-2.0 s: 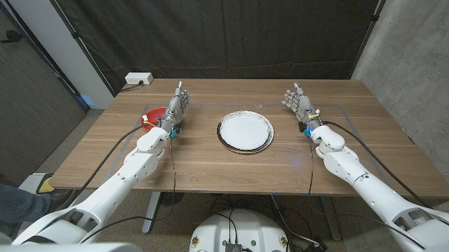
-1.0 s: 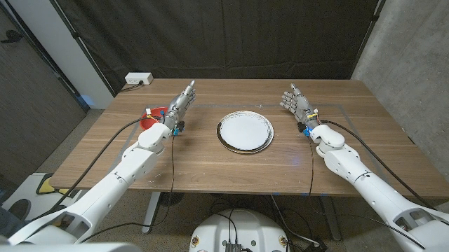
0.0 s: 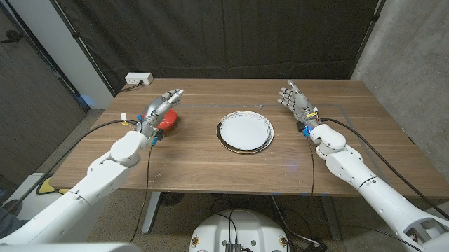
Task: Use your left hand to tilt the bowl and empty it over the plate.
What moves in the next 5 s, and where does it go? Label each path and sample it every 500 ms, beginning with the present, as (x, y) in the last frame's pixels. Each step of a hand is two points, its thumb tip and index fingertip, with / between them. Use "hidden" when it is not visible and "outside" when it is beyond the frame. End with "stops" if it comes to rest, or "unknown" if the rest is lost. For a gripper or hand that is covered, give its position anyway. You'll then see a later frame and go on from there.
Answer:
left robot hand: (182, 91)/(177, 90) (172, 101)/(165, 95) (165, 109)/(152, 98) (159, 114)/(142, 99) (156, 118)/(141, 99) (153, 122)/(142, 100) (153, 125)/(146, 103) (155, 127)/(150, 108) (160, 131)/(156, 113) (163, 136)/(160, 119) (164, 137)/(163, 123)
right robot hand: (290, 81)/(281, 89) (284, 83)/(276, 91) (279, 87)/(272, 95) (275, 90)/(269, 97) (273, 89)/(267, 97) (272, 89)/(266, 96) (272, 88)/(266, 96) (272, 89)/(266, 97) stops

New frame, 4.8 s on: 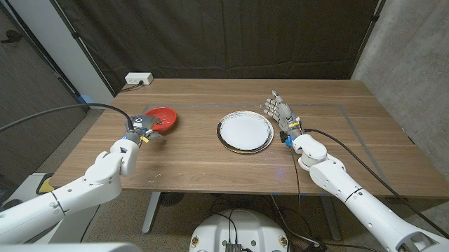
red bowl: (159, 120) (159, 120) (159, 120) (159, 120) (159, 121) (159, 120) (160, 114) (165, 104) (171, 98) (179, 93) (188, 88)
left robot hand: (163, 138)/(161, 122) (166, 137)/(164, 124) (167, 135)/(166, 125) (167, 134)/(167, 126) (167, 133)/(166, 126) (167, 131)/(165, 124) (168, 124)/(166, 117) (170, 116)/(171, 109) (175, 113)/(177, 105) (180, 110)/(183, 101) (188, 106)/(192, 98)

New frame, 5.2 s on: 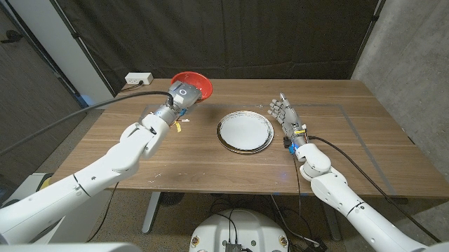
red bowl: (192, 86) (202, 85) (210, 86) (216, 88) (223, 92) (227, 96) (228, 98) (231, 100) (234, 103) stops
left robot hand: (192, 104)/(196, 97) (199, 104)/(206, 96) (204, 104)/(213, 97) (209, 106)/(219, 99) (214, 109)/(223, 103) (217, 112)/(227, 108) (217, 114)/(227, 110) (218, 115)/(228, 112) (220, 117)/(230, 115) stops

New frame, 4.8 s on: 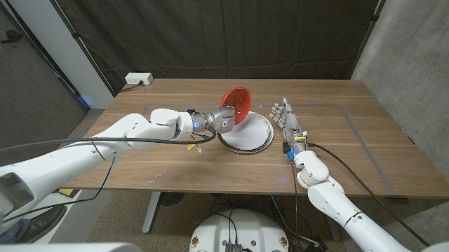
red bowl: (234, 106) (234, 107) (233, 107) (233, 105) (232, 102) (231, 99) (229, 90) (227, 81) (217, 75) (206, 76) (192, 84)
left robot hand: (220, 119)/(230, 118) (221, 119)/(231, 118) (221, 119)/(232, 118) (221, 117)/(232, 116) (221, 116)/(232, 114) (221, 113)/(231, 110) (221, 105)/(231, 101) (219, 97)/(229, 91) (213, 92)/(220, 85) (204, 94)/(210, 87) (192, 101)/(197, 93)
right robot hand: (284, 98)/(275, 104) (284, 98)/(275, 104) (284, 98)/(275, 104) (285, 95)/(276, 101) (287, 92)/(277, 98) (288, 90)/(279, 95) (290, 89)/(281, 95) (292, 89)/(282, 94) (293, 88)/(282, 94) (292, 87)/(282, 94) (288, 87)/(278, 94)

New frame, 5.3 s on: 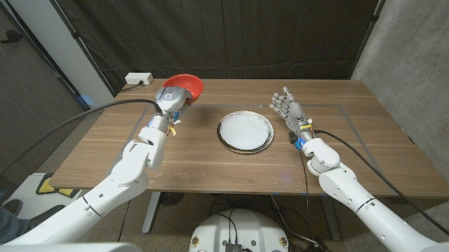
red bowl: (183, 90) (173, 96) (169, 105) (167, 111) (165, 115) (171, 113) stops
left robot hand: (184, 105)/(188, 97) (177, 112)/(179, 103) (174, 119)/(175, 110) (173, 124)/(173, 115) (172, 128)/(171, 120) (174, 126)/(173, 117) (178, 123)/(173, 113) (184, 111)/(178, 102) (190, 99)/(184, 91) (194, 84)/(191, 80) (193, 70)/(194, 72)

